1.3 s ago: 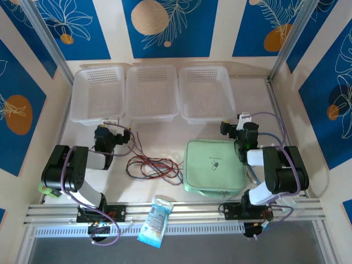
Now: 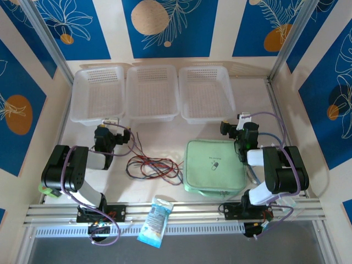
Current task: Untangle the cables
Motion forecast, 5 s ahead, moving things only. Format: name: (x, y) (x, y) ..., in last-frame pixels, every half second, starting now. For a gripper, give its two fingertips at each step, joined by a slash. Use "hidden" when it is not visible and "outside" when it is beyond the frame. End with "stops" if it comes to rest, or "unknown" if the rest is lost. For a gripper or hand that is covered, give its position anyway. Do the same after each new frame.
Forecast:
red wire: (151, 158) (151, 158) (151, 158) (151, 158) (151, 158) (151, 158) (151, 158) (151, 158) (151, 157) (153, 151) (158, 136)
black wire: (151, 157) (151, 157) (151, 157) (151, 157) (151, 157) (151, 157) (151, 157) (151, 157) (151, 157) (154, 150) (158, 136)
robot's left gripper: (107, 126)/(126, 128) (100, 121)/(120, 122) (104, 123)/(124, 122) (106, 142)/(126, 139) (105, 147)/(122, 140) (108, 152)/(124, 143) (109, 152)/(125, 144) (110, 152)/(125, 144) stops
robot's right gripper: (226, 122)/(244, 122) (230, 118)/(250, 120) (219, 115)/(241, 113) (166, 155)/(177, 140) (144, 153)/(151, 144) (155, 164)/(158, 158) (159, 161)/(162, 156) (160, 159)/(161, 157) (160, 159)/(160, 159) (160, 154)/(160, 154) (154, 133)/(154, 133)

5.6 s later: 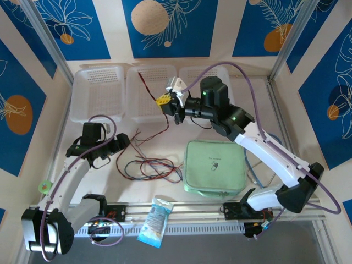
red wire: (162, 117) (168, 134) (171, 142) (171, 143) (171, 142) (171, 141) (171, 141) stops
black wire: (163, 117) (169, 134) (171, 142) (172, 143) (171, 142) (171, 141) (171, 141) stops
robot's left gripper: (113, 149)/(127, 141) (116, 132)/(127, 127) (133, 113)/(139, 110) (149, 111)/(151, 110) (149, 111)/(152, 110) (150, 111)/(151, 111) (149, 112)/(152, 111) (149, 112)/(151, 111) (150, 111)/(150, 111) (152, 114)/(152, 114) (158, 118)/(158, 118)
robot's right gripper: (158, 102)/(158, 101) (163, 119)/(163, 119) (164, 130)/(164, 130) (163, 131)/(163, 131) (163, 128)/(163, 128) (163, 129)/(163, 129) (163, 129)/(163, 129) (163, 129)/(163, 129) (163, 130)/(163, 130) (164, 129)/(168, 124) (168, 118)/(170, 114)

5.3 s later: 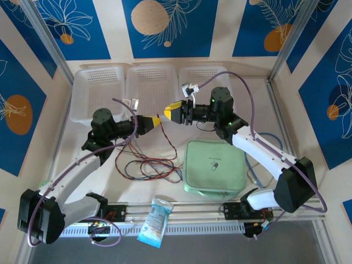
red wire: (170, 145) (171, 146) (171, 146) (171, 146) (171, 146) (171, 145) (171, 145) (171, 145) (165, 139) (157, 122) (173, 87)
black wire: (171, 145) (171, 146) (171, 146) (171, 146) (171, 146) (171, 145) (171, 145) (171, 145) (166, 139) (158, 121) (175, 86)
robot's left gripper: (160, 120)/(160, 120) (160, 123)/(160, 123) (160, 122)/(160, 122) (160, 122)/(161, 122) (161, 121)/(161, 121) (161, 121)/(161, 121) (161, 121)/(161, 121) (160, 119)/(160, 119) (152, 115)/(152, 115) (146, 83)/(146, 83) (145, 65)/(146, 65)
robot's right gripper: (165, 112)/(166, 109) (159, 113)/(161, 112) (159, 116)/(160, 115) (159, 117)/(159, 117) (161, 115)/(161, 115) (160, 116)/(161, 115) (160, 116)/(160, 116) (165, 114)/(165, 114) (175, 108)/(175, 108) (178, 88)/(178, 88) (202, 56)/(202, 56)

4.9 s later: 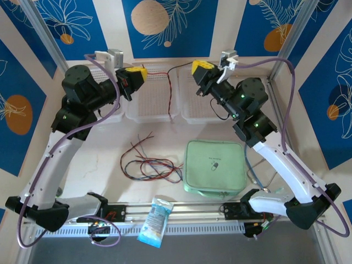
red wire: (168, 91) (174, 86) (169, 77) (165, 65) (161, 69) (148, 80) (138, 87) (135, 95) (134, 104) (131, 110) (127, 116)
black wire: (171, 88) (178, 81) (181, 72) (187, 63) (194, 66) (200, 75) (209, 77) (213, 80) (222, 80) (237, 78) (252, 75)
robot's left gripper: (146, 71)/(146, 71) (139, 53)/(139, 53) (123, 62)/(123, 62) (106, 61)/(106, 61) (88, 69)/(88, 69) (73, 77)/(73, 77) (66, 89)/(66, 89) (65, 103)/(65, 103) (71, 118)/(71, 118) (72, 124)/(72, 124) (71, 128)/(71, 128)
robot's right gripper: (196, 62)/(196, 62) (221, 44)/(221, 44) (242, 51)/(242, 51) (259, 52)/(259, 52) (280, 52)/(280, 52) (294, 55)/(294, 55) (305, 60)/(305, 60) (309, 59)/(309, 59) (321, 52)/(322, 52) (335, 44)/(336, 44) (351, 35)/(351, 35)

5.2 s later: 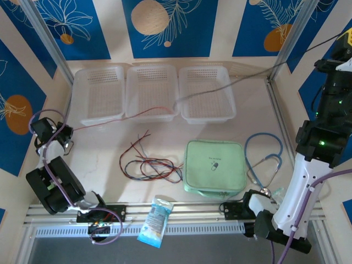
red wire: (126, 118) (128, 135) (121, 124) (120, 118) (121, 121) (121, 124) (121, 126) (123, 127) (124, 126) (127, 121) (117, 80)
black wire: (259, 74) (286, 65) (262, 63) (248, 58) (234, 64) (221, 70) (209, 78) (202, 89) (199, 95) stops
robot's left gripper: (70, 130)/(70, 130) (72, 131)/(72, 130) (71, 101)/(71, 100) (75, 88)/(75, 87) (79, 89)/(79, 89) (80, 93)/(80, 93) (81, 94)/(81, 94) (83, 98)/(83, 98) (85, 98)/(85, 98) (93, 87)/(93, 87) (80, 41)/(80, 40)
robot's right gripper: outside outside (332, 3)/(333, 3) outside outside (231, 4)/(231, 4) (221, 37)/(221, 37) (209, 89)/(210, 89) (207, 105)/(207, 105) (207, 90)/(218, 91) (210, 81)/(225, 83)

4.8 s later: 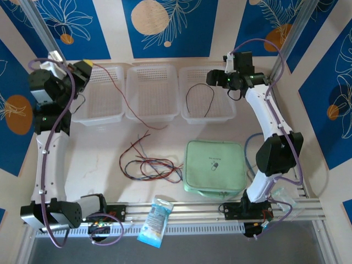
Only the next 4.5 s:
red wire: (124, 98) (100, 65) (80, 42) (93, 58) (112, 88) (111, 94) (110, 91) stops
robot's left gripper: (91, 63)/(91, 63) (62, 16)/(62, 16) outside (67, 18)/(67, 18) (87, 61)/(87, 61) (93, 88)/(93, 88) (103, 107)/(104, 107) (95, 105)/(109, 100) (95, 96)/(114, 93) (108, 115)/(127, 114)
robot's right gripper: (210, 79)/(225, 81) (209, 83)/(223, 85) (208, 86)/(222, 88) (209, 86)/(223, 87) (210, 84)/(224, 86) (212, 87)/(227, 89) (215, 88)/(229, 90) (212, 89)/(226, 90) (210, 97)/(224, 98) (210, 101)/(225, 102)

